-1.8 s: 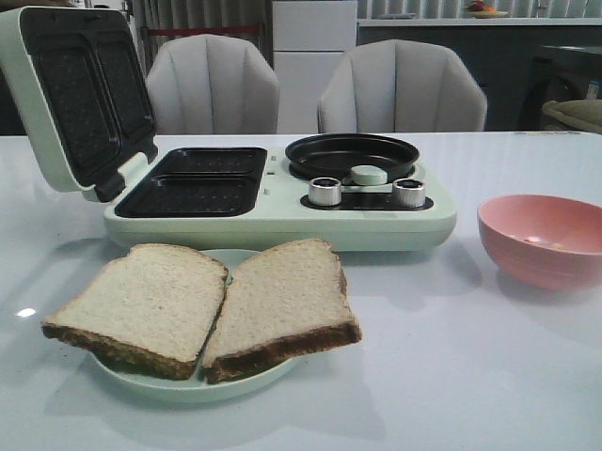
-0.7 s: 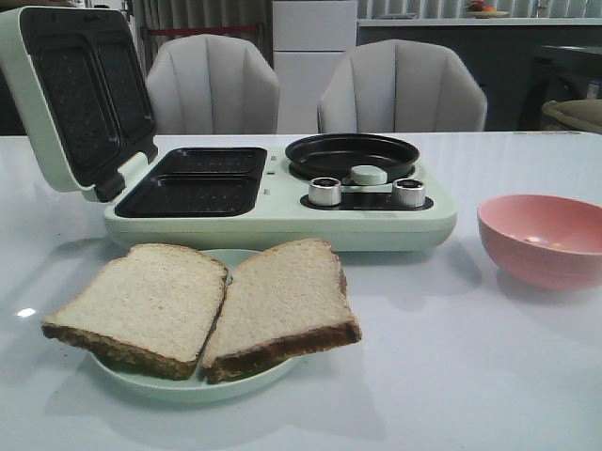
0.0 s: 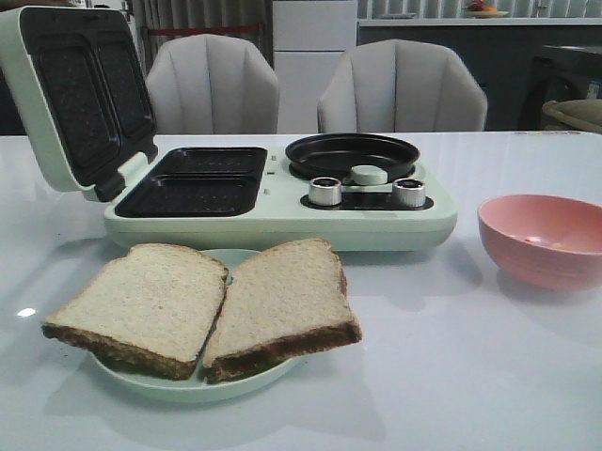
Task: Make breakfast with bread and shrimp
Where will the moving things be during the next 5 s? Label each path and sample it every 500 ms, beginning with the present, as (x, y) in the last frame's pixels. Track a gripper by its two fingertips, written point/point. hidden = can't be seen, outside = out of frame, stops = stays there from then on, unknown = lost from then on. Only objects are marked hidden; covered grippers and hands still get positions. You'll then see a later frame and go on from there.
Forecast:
pale bread slice: (140, 309) (140, 309) (140, 309) (140, 309) (140, 309) (140, 309) (140, 309) (140, 309) (141, 307) (143, 306) (147, 294)
robot's left gripper: outside outside outside outside outside outside outside (11, 295)/outside (87, 300)/(57, 370) (110, 302)/(78, 364) (99, 318)/(87, 341)

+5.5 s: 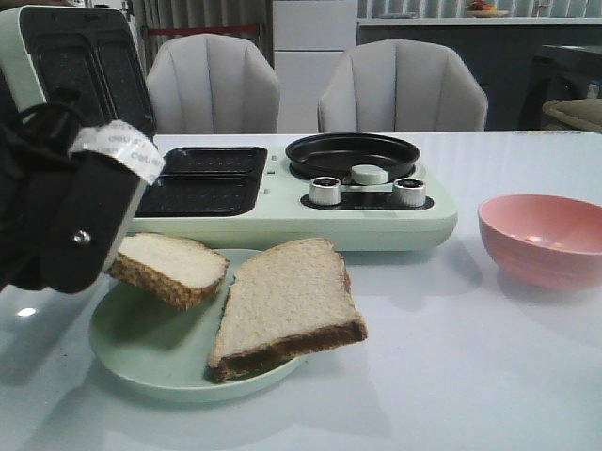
pale bread slice: (155, 268) (140, 192) (170, 101) (199, 82) (214, 111) (212, 136) (210, 152) (213, 155) (214, 157) (216, 162) (217, 163)
robot's left gripper: (95, 256)/(86, 278) (83, 155)/(78, 176) (134, 26)/(134, 44) (166, 57)/(166, 70) (185, 93)/(187, 105) (182, 124)/(184, 136) (179, 155)/(180, 166) (178, 134)/(184, 177) (181, 135)/(196, 178) (160, 116)/(190, 151) (142, 73)/(187, 94)

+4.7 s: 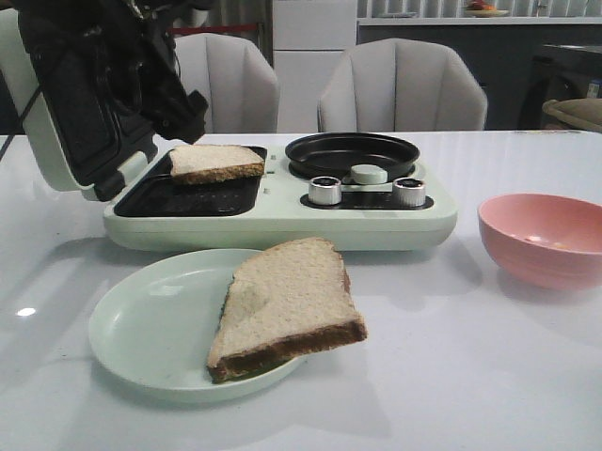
robot's left gripper: (156, 104)/(192, 134) (141, 21)/(190, 40) outside outside outside outside outside outside outside outside outside
robot's right gripper: outside outside outside outside outside outside outside outside outside outside (583, 93)/outside

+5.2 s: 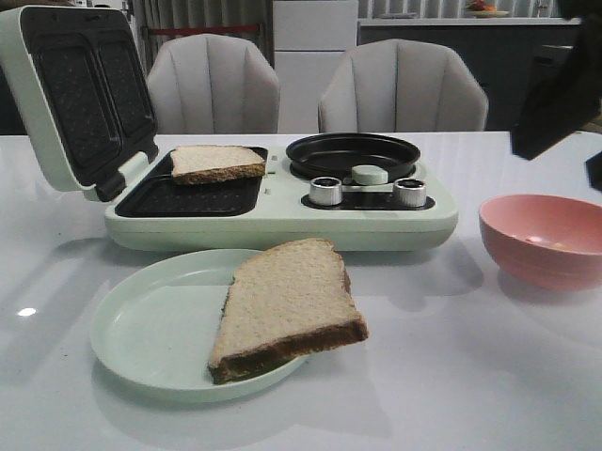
dark-crusted bread slice: (287, 309) (287, 309) (287, 309) (287, 309) (287, 307) (277, 254) (229, 138) (180, 109) (184, 150) (193, 170) (209, 174)
robot's right gripper: (520, 139)/(582, 174) (366, 201)/(412, 237) (329, 254)/(371, 285) (308, 266)/(346, 301) (304, 261)/(325, 282) (303, 213)/(321, 233) (232, 45)/(250, 67) (213, 74)/(228, 92) (197, 114)/(213, 129) (205, 149)/(236, 161) (211, 112)/(251, 117)

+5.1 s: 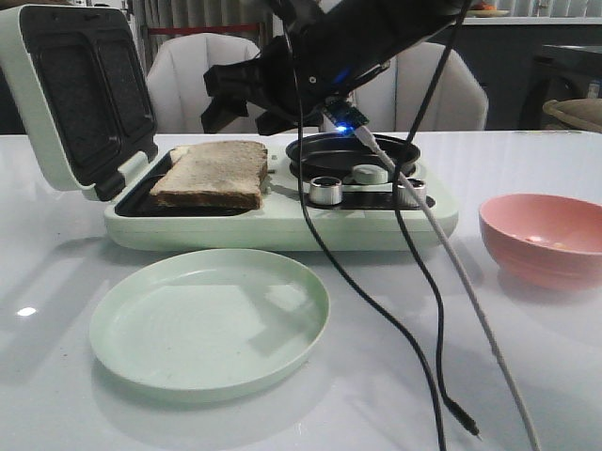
robot's right gripper: (207, 120)/(252, 126) (218, 72)/(266, 75) (296, 8)/(354, 11) outside outside outside stops

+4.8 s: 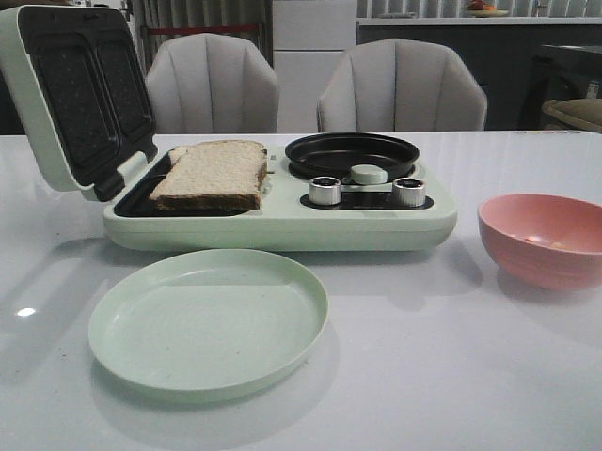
mint green sandwich maker lid: (81, 101) (81, 101) (81, 101) (99, 101) (144, 113) (188, 153) stops
robot's left gripper: outside outside/(3, 14) (23, 47)/(28, 9) (60, 44)/(65, 22) (144, 39)/(150, 18) (219, 122)/(232, 112) (206, 104)/(219, 97) outside outside outside outside

